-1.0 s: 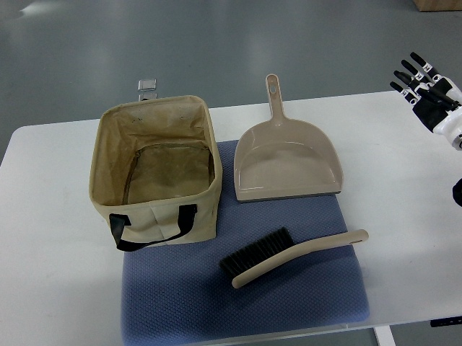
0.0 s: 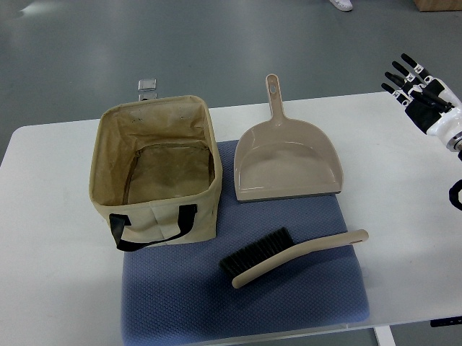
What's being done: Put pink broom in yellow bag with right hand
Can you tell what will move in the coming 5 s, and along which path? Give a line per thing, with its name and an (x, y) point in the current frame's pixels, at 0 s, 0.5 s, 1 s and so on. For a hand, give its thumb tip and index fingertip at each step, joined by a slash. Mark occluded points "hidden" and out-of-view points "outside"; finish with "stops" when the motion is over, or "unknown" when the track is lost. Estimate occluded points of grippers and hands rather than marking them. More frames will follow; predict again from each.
pink broom with black bristles: (287, 255) (287, 255) (287, 255) (287, 255) (287, 255) (287, 255) (286, 257) (285, 260) (285, 245) (289, 181) (287, 64)
white and black robot hand: (412, 92)/(404, 55) (413, 92)/(401, 52) (415, 92)/(399, 48) (390, 139)/(364, 96) (358, 198)/(321, 157) (326, 257)/(278, 218) (327, 253)/(290, 225) (327, 250)/(302, 233) (327, 228)/(310, 218) (333, 155)/(317, 147) (337, 37)/(322, 29)

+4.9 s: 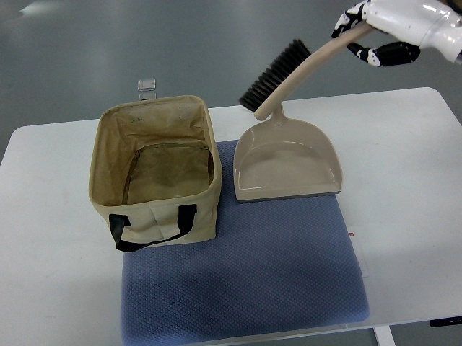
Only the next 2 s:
pink broom with black bristles: (300, 70) (235, 40) (171, 108) (163, 138) (158, 156)
white and black robot hand: (349, 45)/(333, 36) (292, 4)/(278, 0) (213, 71)/(196, 64) (239, 75)/(217, 27) (256, 77)/(230, 4)

